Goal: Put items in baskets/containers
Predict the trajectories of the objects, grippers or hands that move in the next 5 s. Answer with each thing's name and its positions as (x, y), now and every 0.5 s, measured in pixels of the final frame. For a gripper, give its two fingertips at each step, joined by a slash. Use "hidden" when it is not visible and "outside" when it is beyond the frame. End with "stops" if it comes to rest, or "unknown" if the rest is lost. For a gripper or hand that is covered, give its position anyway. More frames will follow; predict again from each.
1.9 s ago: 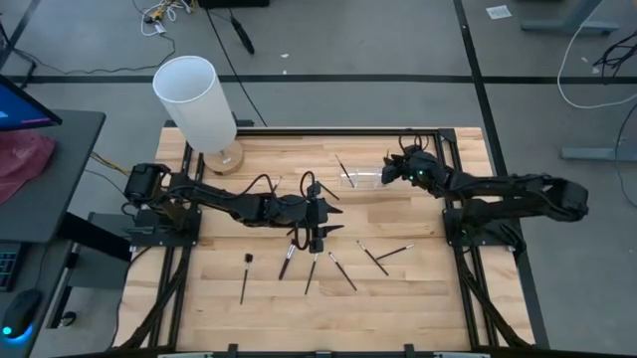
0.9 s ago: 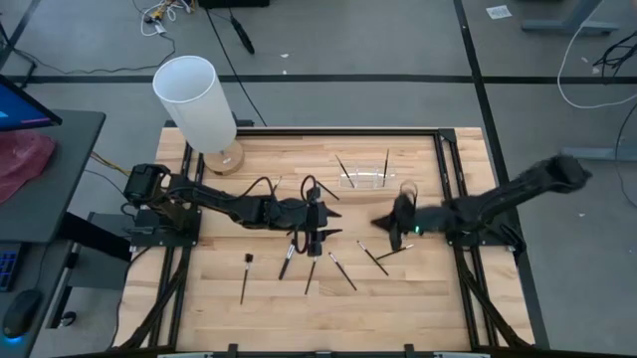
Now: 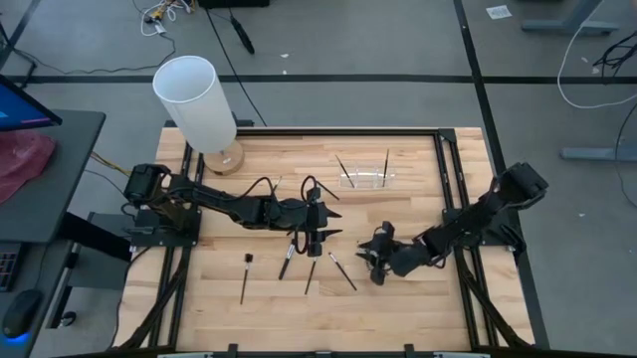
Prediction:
thin black makeup brush: (372, 258) (372, 258) (374, 256) (373, 250) (367, 241) (363, 242) (358, 247) (350, 247) (343, 239) (338, 225) (335, 218)
robot's left gripper: (341, 216)/(342, 230) (341, 217)/(341, 230) (341, 217)/(341, 230) (341, 219)/(341, 232) (341, 225)/(340, 238) (356, 236)/(352, 250) (358, 239)/(353, 254) (355, 249)/(354, 251) (353, 237)/(353, 238) (342, 218)/(342, 219) (342, 218)/(342, 219)
robot's right gripper: (357, 254)/(359, 247) (367, 252)/(371, 243) (364, 248)/(365, 245) (361, 247)/(361, 246) (356, 230)/(356, 230) (356, 244)/(356, 244) (342, 253)/(342, 253) (337, 253)/(338, 252) (337, 247)/(339, 238) (344, 229)/(350, 218) (336, 220)/(339, 214)

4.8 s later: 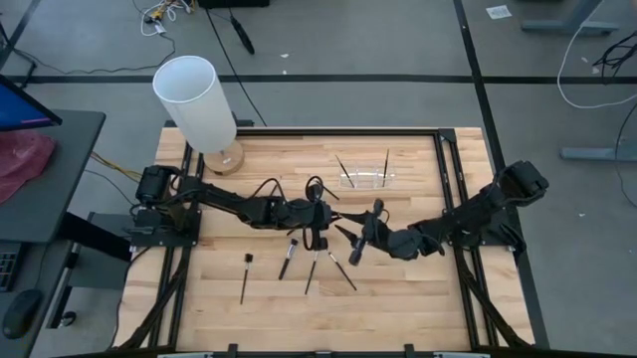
thin black makeup brush: (335, 218) (336, 218) (336, 218) (345, 207) (376, 169) (367, 167) (361, 172) (363, 172) stops
robot's right gripper: (335, 223)/(340, 213) (337, 214)/(338, 212) (336, 216)/(340, 209) (343, 206)/(344, 206) (380, 160)/(380, 160) (369, 161)/(369, 161) (362, 164)/(363, 164) (360, 165)/(365, 162) (366, 161)/(375, 156) (362, 179)/(368, 171) (374, 241)/(375, 234)

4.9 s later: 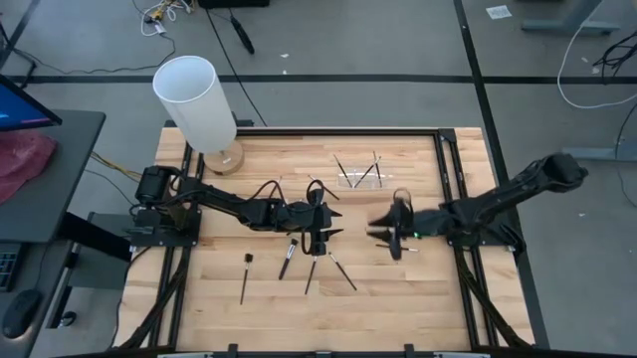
thin black makeup brush with white tip: (397, 248) (397, 248) (397, 248) (397, 248) (397, 248) (397, 248) (397, 248) (391, 246) (374, 244) (357, 233) (342, 229)
robot's right gripper: (368, 234)/(369, 226) (397, 260)/(399, 257) (374, 265)/(375, 259) (430, 281)/(435, 275) (412, 260)/(413, 258) (411, 259)/(412, 249) (414, 253)/(415, 246) (407, 250)/(407, 250) (384, 249)/(384, 248) (359, 234)/(359, 233) (349, 231)/(349, 231)

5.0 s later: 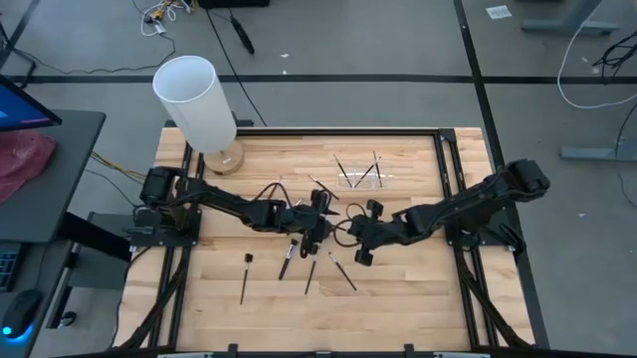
thin black makeup brush with white tip: (342, 229) (342, 230) (342, 230) (336, 222) (352, 216) (355, 219) (353, 221) (354, 220) (356, 217) (358, 214) (379, 191)
robot's left gripper: (339, 214)/(336, 228) (338, 226)/(338, 229) (338, 227)/(337, 228) (342, 222)/(342, 223) (356, 217)/(356, 219) (355, 220)/(356, 222) (354, 220)/(354, 222) (354, 220)/(354, 222) (354, 220)/(354, 222) (354, 222)/(354, 224) (348, 208)/(349, 220)
robot's right gripper: (349, 231)/(349, 231) (349, 231)/(349, 231) (352, 232)/(354, 227) (367, 243)/(370, 232) (358, 238)/(360, 227) (354, 228)/(358, 218) (355, 234)/(357, 226) (353, 228)/(358, 216) (357, 226)/(360, 217) (358, 224)/(358, 223) (389, 186)/(390, 186)

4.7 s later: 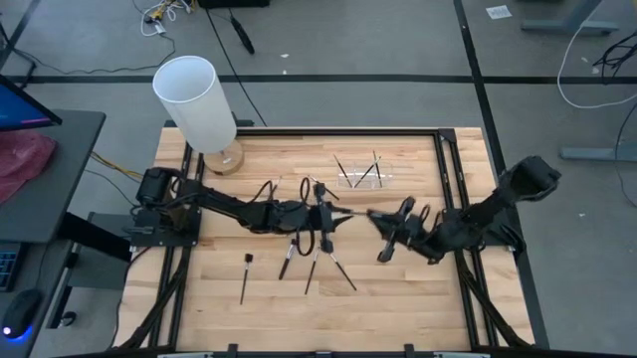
thin black makeup brush with white tip: (359, 213) (383, 180) (370, 166) (363, 171) (363, 174) (367, 178) stops
robot's left gripper: (352, 216)/(353, 220) (348, 212)/(349, 226) (347, 215)/(347, 227) (346, 215)/(347, 227) (346, 215)/(347, 227) (346, 215)/(347, 227) (346, 215)/(347, 227) (346, 215)/(347, 227) (346, 215)/(346, 227) (305, 224)/(306, 235) (275, 230)/(278, 241)
robot's right gripper: (368, 209)/(368, 209) (387, 179)/(387, 178) (372, 156)/(373, 156) (359, 165)/(359, 165) (358, 169)/(359, 167) (356, 168)/(362, 163) (363, 156)/(369, 150) (354, 197)/(357, 189) (349, 243)/(350, 237) (345, 247)/(346, 242) (344, 241)/(345, 237)

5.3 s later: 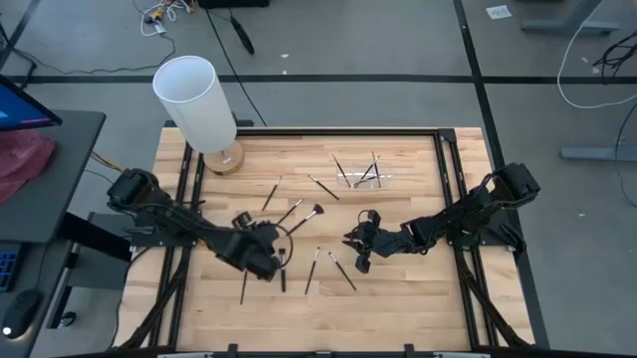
thick black makeup brush: (283, 270) (283, 270) hidden hidden (302, 241) (332, 199) (346, 166) (347, 163) (347, 167) stops
robot's left gripper: (265, 231)/(271, 241) (272, 247)/(281, 261) (280, 255)/(289, 264) (283, 261)/(284, 263) (291, 247)/(292, 249) (349, 206)/(349, 209) (353, 155)/(354, 157) (351, 156)/(352, 158) (352, 161)/(353, 163) stops
robot's right gripper: (343, 241)/(344, 236) (341, 240)/(343, 235) (343, 245)/(344, 239) (344, 245)/(345, 240) (359, 253)/(360, 248) (363, 252)/(365, 246) stops

